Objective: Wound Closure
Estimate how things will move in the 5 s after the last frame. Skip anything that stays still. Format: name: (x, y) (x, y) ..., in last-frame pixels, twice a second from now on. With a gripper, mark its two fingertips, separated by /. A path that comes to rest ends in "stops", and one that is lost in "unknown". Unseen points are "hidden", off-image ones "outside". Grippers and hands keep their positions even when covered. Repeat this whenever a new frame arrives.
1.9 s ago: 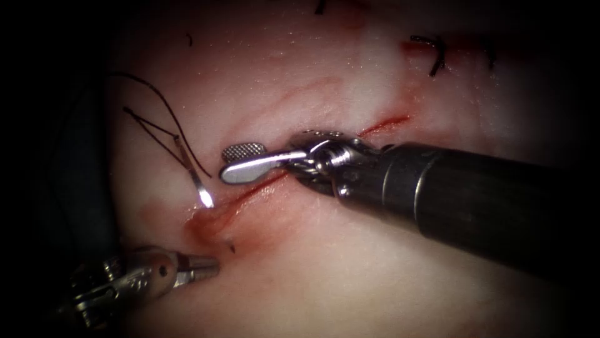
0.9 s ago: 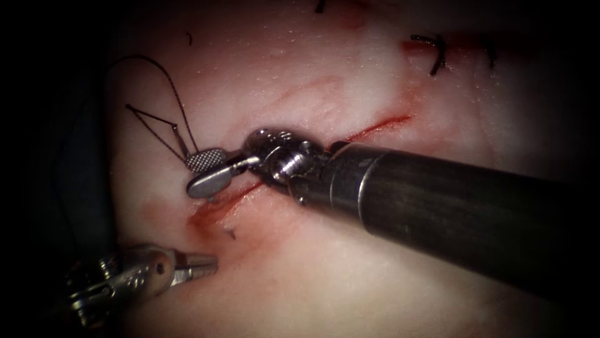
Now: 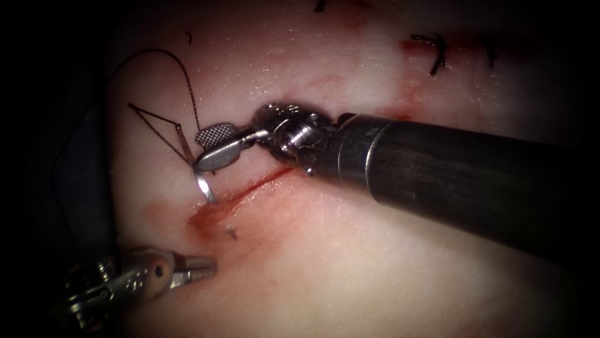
curved suture needle: (200, 177) (200, 178) (200, 179) (205, 182) (219, 177) (212, 176) (211, 184) (213, 187) (212, 184) stops
black suture thread: (141, 103) (141, 103) (141, 103) (146, 103) (163, 107) (160, 106) (159, 109) (163, 111) (159, 112) stops
left gripper: (215, 261)/(215, 272) (215, 262)/(215, 273) (215, 263)/(215, 274) (216, 264)/(216, 274) (222, 265)/(222, 275) (223, 264)/(223, 274) (223, 264)/(223, 275) (221, 264)/(221, 275) (219, 235)/(221, 261) (235, 214)/(241, 255) (246, 208)/(255, 253)
right gripper: (196, 138)/(195, 166) (185, 138)/(187, 163) (172, 142)/(173, 170) (179, 151)/(181, 162) (202, 163)/(203, 171) (192, 162)/(193, 168) (189, 175)/(190, 181) (194, 182)/(196, 188) (208, 147)/(209, 152) (239, 106)/(240, 110) (263, 74)/(264, 78)

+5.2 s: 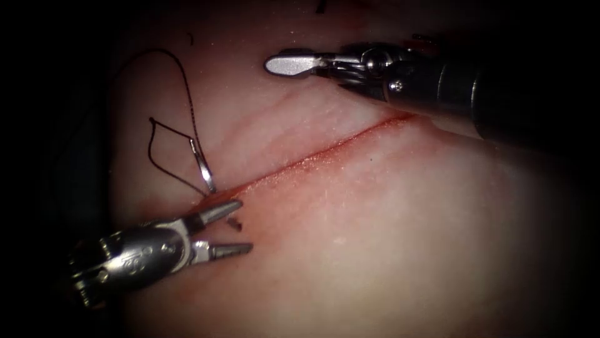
curved suture needle: (209, 182) (205, 191) (203, 203) (199, 206) (189, 216) (163, 256) (137, 280) (119, 283) (101, 285) (83, 267) (66, 234)
black suture thread: (155, 113) (155, 117) (159, 119) (159, 121) (163, 122) (169, 134) (169, 142) (163, 141) (157, 141) (153, 153) (150, 174)
left gripper: (242, 203)/(252, 248) (241, 217)/(246, 234) (225, 212)/(231, 227) (221, 213)/(227, 226) (214, 221)/(217, 233) (187, 257)/(188, 269) outside outside outside outside outside
right gripper: (264, 62)/(265, 67) (273, 54)/(273, 60) (269, 153)/(274, 182) (243, 204)/(254, 256) (247, 212)/(257, 265) (254, 213)/(263, 264) (247, 215)/(254, 258) (231, 217)/(236, 246) (215, 219)/(218, 234) (209, 227)/(212, 251) (209, 239)/(214, 288)

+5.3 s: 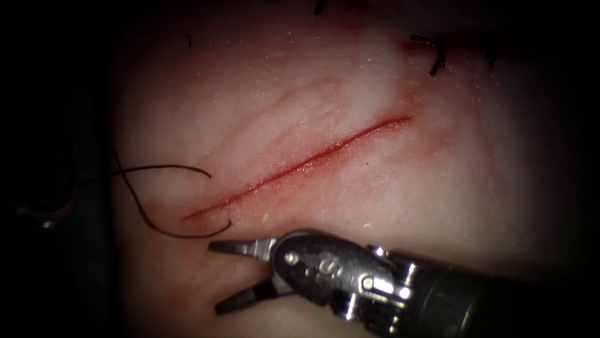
curved suture needle: (55, 215) (48, 209) (51, 209) (79, 216) (51, 211) (42, 208) (47, 207) (52, 207) (31, 206) (30, 199) (51, 201)
black suture thread: (148, 186) (147, 182) (148, 184) (172, 224) (146, 200) (142, 196) (153, 206) (164, 216) (160, 224) (145, 203) (165, 208)
left gripper: (52, 214)/(53, 224) (53, 208)/(55, 218) (56, 207)/(59, 219) (94, 218)/(95, 229) (60, 208)/(62, 218) (52, 205)/(54, 215) (60, 206)/(63, 218) (68, 207)/(71, 220) (46, 201)/(49, 211) (46, 196)/(49, 209) (68, 201)/(71, 216)
right gripper: (209, 246)/(216, 310) (231, 191)/(233, 246) (219, 232)/(221, 242) (225, 337)/(229, 337) (232, 241)/(239, 285) (221, 231)/(232, 281) (198, 277)/(215, 309) (175, 323)/(197, 337) (230, 224)/(245, 282) (215, 223)/(221, 245) (242, 290)/(249, 296)

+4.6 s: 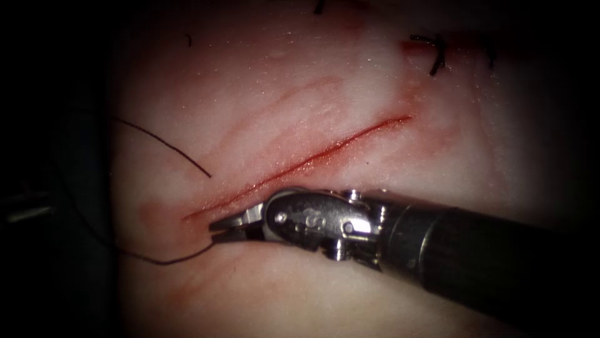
curved suture needle: (31, 197) (56, 203) (45, 195) (44, 189) (64, 190) (81, 192) (96, 186) stops
black suture thread: (142, 198) (171, 210) (176, 220) (173, 224) (173, 225) (191, 229) (208, 229) (206, 230) (205, 231) (175, 229) (166, 218)
left gripper: (47, 195)/(50, 208) (73, 203)/(76, 218) (61, 210)/(63, 225) (60, 212)/(62, 227) (82, 212)/(85, 228) (103, 211)/(106, 228) (120, 213)/(123, 229) (114, 212)/(117, 229) stops
right gripper: (209, 226)/(213, 239) (251, 306)/(258, 310) (262, 287)/(278, 328) (244, 230)/(261, 288) (222, 226)/(233, 257) (255, 259)/(260, 271) (311, 324)/(319, 326) (289, 271)/(311, 330) (245, 211)/(267, 267) (230, 224)/(256, 271) (234, 210)/(260, 258)

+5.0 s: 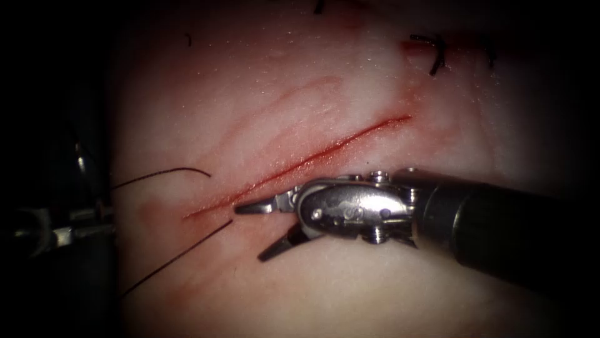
black suture thread: (166, 218) (166, 219) (177, 228) (202, 231) (214, 218) (213, 220) (213, 220) (210, 221) (210, 224) (221, 227) (225, 227)
right gripper: (234, 210)/(260, 258) (226, 221)/(238, 245) (241, 250)/(246, 260) (289, 305)/(303, 312) (306, 302)/(338, 326) (276, 228)/(311, 284) (235, 202)/(262, 252) (224, 213)/(241, 247) (262, 254)/(268, 263) (328, 324)/(334, 326) (322, 289)/(345, 318)

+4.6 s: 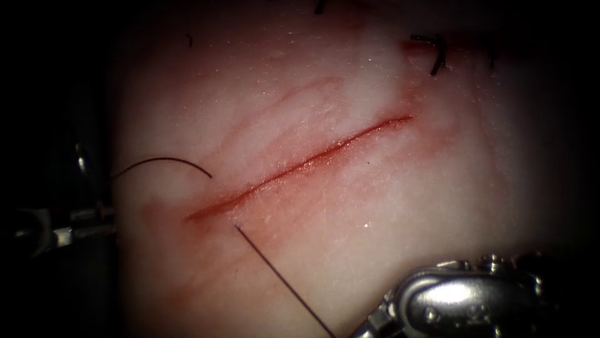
black suture thread: (223, 227) (226, 227) (228, 227) (228, 227) (229, 226) (229, 225) (233, 208) (229, 205) (222, 206) (217, 207) (216, 205)
right gripper: (341, 337)/(348, 337) (317, 277)/(345, 313) (288, 237)/(323, 288) (251, 229)/(271, 260) (215, 222)/(219, 233) (222, 230)/(227, 241) (285, 303)/(292, 315) (303, 286)/(319, 313) (308, 243)/(334, 288) (298, 208)/(331, 265) (238, 204)/(264, 254)

